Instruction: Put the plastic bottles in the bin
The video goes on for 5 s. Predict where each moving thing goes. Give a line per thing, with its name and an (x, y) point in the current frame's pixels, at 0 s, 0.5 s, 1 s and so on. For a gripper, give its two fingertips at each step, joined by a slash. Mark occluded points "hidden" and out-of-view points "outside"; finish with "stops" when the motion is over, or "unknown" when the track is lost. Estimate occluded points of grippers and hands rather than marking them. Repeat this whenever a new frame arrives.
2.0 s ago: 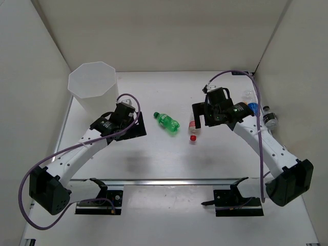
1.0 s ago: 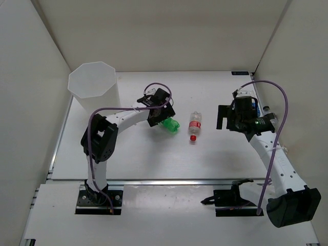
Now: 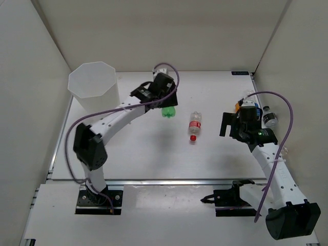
green plastic bottle: (166, 102) (103, 62) (101, 92) hidden hidden hidden hidden hidden hidden hidden hidden
orange juice bottle: (241, 113) (241, 113) (241, 113) (241, 113) (241, 113) (237, 114) (204, 104) (185, 110) (179, 112) (172, 114) (146, 97)
robot's left gripper: (163, 104)/(175, 102) (95, 63)/(109, 57) (87, 77)/(103, 68) (97, 85)/(116, 79) (106, 110)/(124, 105) (107, 110)/(124, 104) (152, 112)/(164, 113) (171, 113)/(182, 119) (175, 117)/(184, 121) (172, 120)/(181, 123) (155, 108)/(165, 111)
robot's right gripper: (223, 131)/(243, 133) (231, 135)/(251, 138) (245, 131)/(266, 137) (239, 106)/(258, 107) (235, 103)/(252, 102) (234, 112)/(243, 112) (202, 97)/(210, 98) (178, 105)/(181, 110) (172, 106)/(175, 111) (169, 109)/(173, 113) (182, 97)/(187, 103)

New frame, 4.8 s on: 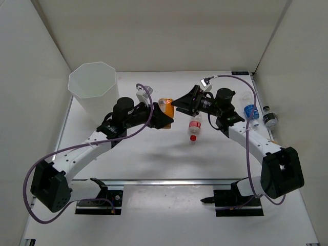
orange juice bottle: (166, 112) (118, 74) (91, 52) hidden hidden hidden hidden hidden hidden hidden hidden
white translucent bin: (96, 93) (96, 93) (96, 93) (96, 93) (96, 93) (95, 93) (94, 92) (93, 91) (92, 90) stops
robot's left gripper: (165, 116)/(173, 120) (105, 58)/(121, 56) (87, 78)/(101, 72) (100, 66)/(117, 60) (116, 90)/(133, 87) (117, 96)/(133, 93) (117, 101)/(133, 99) (118, 103)/(134, 100) (119, 107)/(134, 103) (119, 110)/(133, 106) (116, 111)/(130, 107)
robot's right gripper: (172, 102)/(176, 108) (221, 89)/(233, 97) (242, 111)/(262, 114) (260, 129)/(278, 139) (262, 141)/(272, 158) (268, 138)/(271, 157) (275, 141)/(276, 159) (268, 134)/(275, 150) (261, 135)/(281, 139) (269, 151)/(289, 147) (278, 153)/(293, 147)

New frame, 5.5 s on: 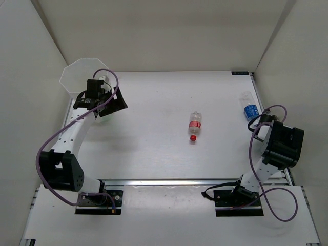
clear bottle with yellow cap: hidden (266, 115) (231, 112) (185, 113) (172, 115) (163, 110) hidden hidden hidden hidden hidden
robot's left gripper: (112, 111)/(126, 106) (111, 110)/(125, 105) (122, 109)/(137, 105) (157, 109)/(172, 109) (163, 109)/(177, 110) (164, 107)/(174, 108) (101, 53)/(115, 49) (78, 69)/(95, 61) (105, 63)/(124, 59) (130, 117)/(146, 115) (130, 116)/(146, 113)
robot's right gripper: (282, 154)/(287, 152) (276, 143)/(283, 140) (224, 115)/(232, 113) (182, 121)/(186, 118) (171, 120)/(175, 118) (167, 119)/(174, 115) (207, 103)/(223, 103) (222, 112)/(240, 114) (244, 114)/(264, 116) (242, 114)/(260, 109) (243, 113)/(252, 111)

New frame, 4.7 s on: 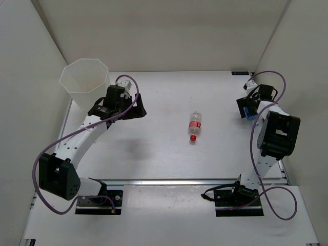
clear bottle with blue label: (249, 109) (238, 103) (207, 99) (174, 108) (155, 98) (88, 55) (84, 87) (87, 88) stops
robot's left gripper: (130, 115)/(145, 113) (131, 114)/(147, 112) (156, 95)/(171, 96) (162, 97)/(176, 98) (153, 91)/(162, 90) (65, 49)/(76, 41) (69, 59)/(84, 49) (113, 70)/(132, 67) (124, 108)/(140, 104) (119, 110)/(135, 105) (114, 108)/(130, 103)
robot's right gripper: (242, 114)/(259, 108) (241, 115)/(250, 112) (195, 107)/(203, 102) (171, 117)/(176, 113) (171, 113)/(179, 106) (208, 103)/(223, 103) (226, 104)/(244, 106) (254, 116)/(274, 113) (259, 119)/(277, 115) (265, 120)/(280, 117) (261, 117)/(272, 115)

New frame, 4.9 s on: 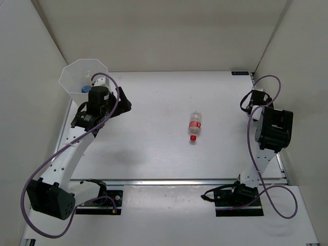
clear bottle with black label: hidden (223, 103) (173, 111) (165, 111) (138, 90) hidden hidden (97, 84) stops
clear bottle with red label: (195, 126) (195, 126) (195, 126) (195, 126) (195, 126) (195, 126) (195, 126) (195, 126) (195, 126) (195, 125) (182, 113)
robot's left gripper: (114, 109)/(130, 104) (135, 103)/(151, 99) (157, 95)/(173, 93) (164, 98)/(170, 97) (137, 81)/(144, 80) (72, 58)/(79, 53) (77, 73)/(93, 64) (158, 76)/(175, 78) (185, 127)/(199, 132) (190, 122)/(204, 127) (181, 112)/(191, 115)
robot's right gripper: (264, 118)/(274, 116) (218, 96)/(229, 93) (171, 116)/(177, 113) (163, 115)/(170, 111) (164, 110)/(175, 103) (185, 107)/(197, 104) (191, 110)/(204, 108) (228, 115)/(246, 122) (247, 133)/(266, 144) (241, 135)/(260, 145) (233, 132)/(252, 140)

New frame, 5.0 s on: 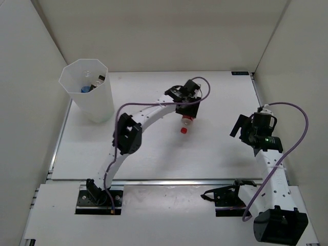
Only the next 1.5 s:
clear bottle with red label: (188, 116) (98, 73) (91, 76) (85, 79)
robot's left gripper: (185, 114)/(195, 117) (86, 67)/(99, 62) (71, 76)/(86, 67) (99, 78)/(117, 70)
robot's right gripper: (234, 132)/(253, 141) (213, 119)/(233, 122) (203, 115)/(222, 115) (210, 116)/(229, 118)

